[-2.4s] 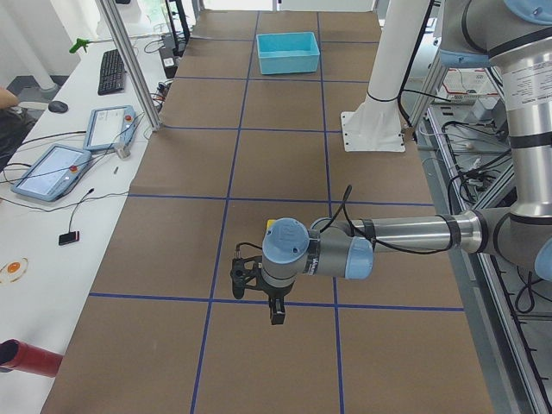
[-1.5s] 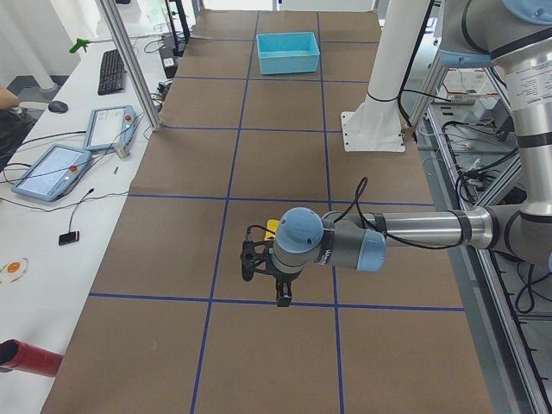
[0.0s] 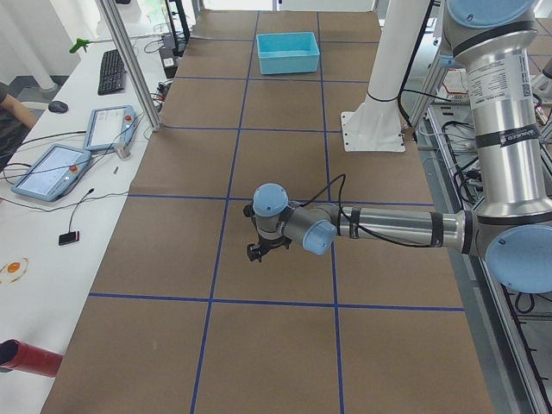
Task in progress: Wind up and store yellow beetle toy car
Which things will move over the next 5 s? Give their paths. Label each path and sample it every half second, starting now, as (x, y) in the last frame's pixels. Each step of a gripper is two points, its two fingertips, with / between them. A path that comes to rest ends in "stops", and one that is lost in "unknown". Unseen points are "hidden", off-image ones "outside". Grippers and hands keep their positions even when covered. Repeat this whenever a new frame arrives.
robot's left gripper: (260, 258)/(285, 247) (270, 226)/(296, 225) (280, 234)/(305, 233) (274, 237)/(299, 237) (259, 232)/(284, 234) (254, 234)/(278, 236) (256, 231)/(280, 233) (260, 233)/(284, 235) (261, 235)/(284, 237) (261, 232)/(282, 234) (265, 231)/(282, 233)

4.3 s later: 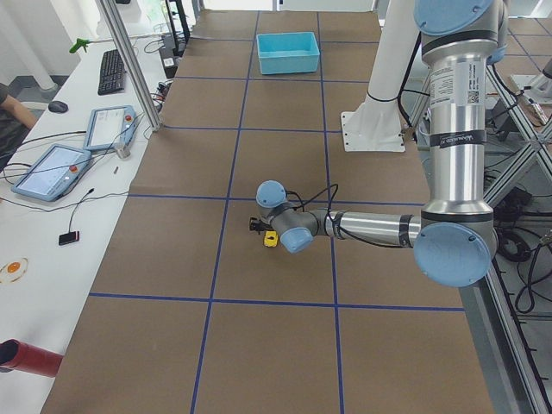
yellow beetle toy car: (272, 233) (272, 233) (273, 234) (272, 218) (270, 200) (275, 202) (279, 204) (283, 208) (284, 213) (285, 218) (286, 206)
robot's left gripper: (260, 233)/(283, 235) (263, 231)/(283, 233) (268, 232)/(281, 233) (266, 219)/(277, 221) (266, 197)/(277, 199) (272, 191)/(282, 193) (276, 199)/(287, 201) (280, 206)/(291, 208) (281, 211)/(292, 213) (280, 215)/(291, 217) (277, 210)/(288, 212)

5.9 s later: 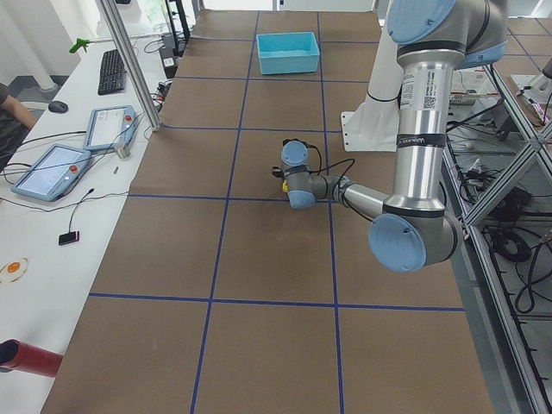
yellow beetle toy car: (288, 181) (291, 185) (294, 190) (295, 196) hidden hidden hidden hidden (303, 103) (303, 94) (304, 89)
robot's left gripper: (284, 179)/(294, 181) (288, 182)/(298, 183) (290, 187)/(300, 189) (291, 193)/(301, 194) (292, 199)/(302, 201) (290, 204)/(301, 205) (284, 205)/(303, 207) (281, 210)/(303, 213) (269, 230)/(293, 229) (255, 270)/(278, 258) (253, 313)/(271, 288)

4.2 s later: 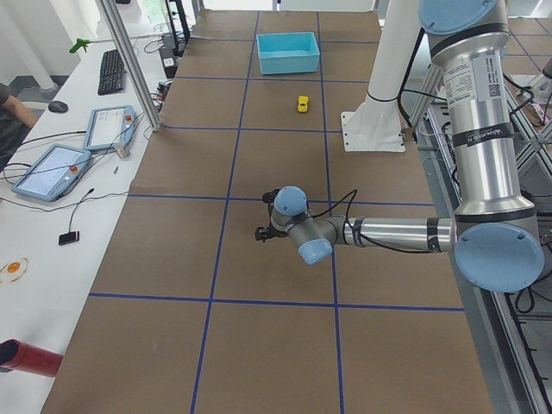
yellow beetle toy car: (303, 103) (304, 90) stops
robot's left gripper: (264, 240)/(288, 236) (253, 286)/(275, 269) (255, 320)/(271, 293) (266, 315)/(271, 283) (268, 314)/(271, 282) (267, 315)/(270, 282) (265, 320)/(267, 287) (254, 308)/(255, 275) stops
robot's right gripper: (280, 9)/(280, 2) (280, 8)/(279, 1) (278, 8)/(277, 1) (273, 9)/(271, 2) (267, 10)/(263, 2) (262, 9)/(256, 2) (261, 16)/(254, 9) (267, 29)/(256, 23) (287, 54)/(272, 52) (313, 79)/(296, 78) (317, 79)/(300, 79)

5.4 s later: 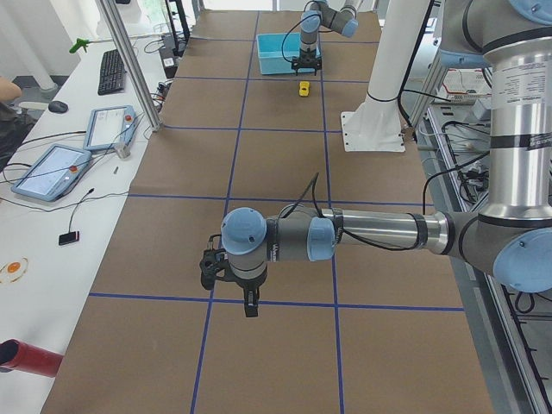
yellow beetle toy car: (304, 89) (304, 89) (304, 89) (304, 89) (301, 87) (295, 79) (286, 62) (278, 43) (278, 44) (282, 51) (284, 56)
robot's right gripper: (315, 79)/(298, 79) (310, 82)/(294, 81) (312, 87)/(296, 87) (311, 90)/(295, 90) (306, 91)/(295, 91) (300, 83)/(291, 82) (288, 66)/(279, 63) (283, 48)/(275, 45) (287, 42)/(279, 40) (289, 42)/(278, 38) (287, 38)/(275, 34)

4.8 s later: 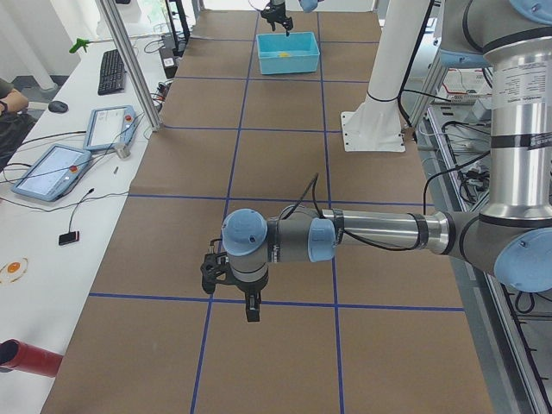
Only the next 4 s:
robot's right gripper: (289, 40)/(276, 36) (282, 27)/(272, 21) (280, 8)/(277, 1) (276, 6)/outside stops

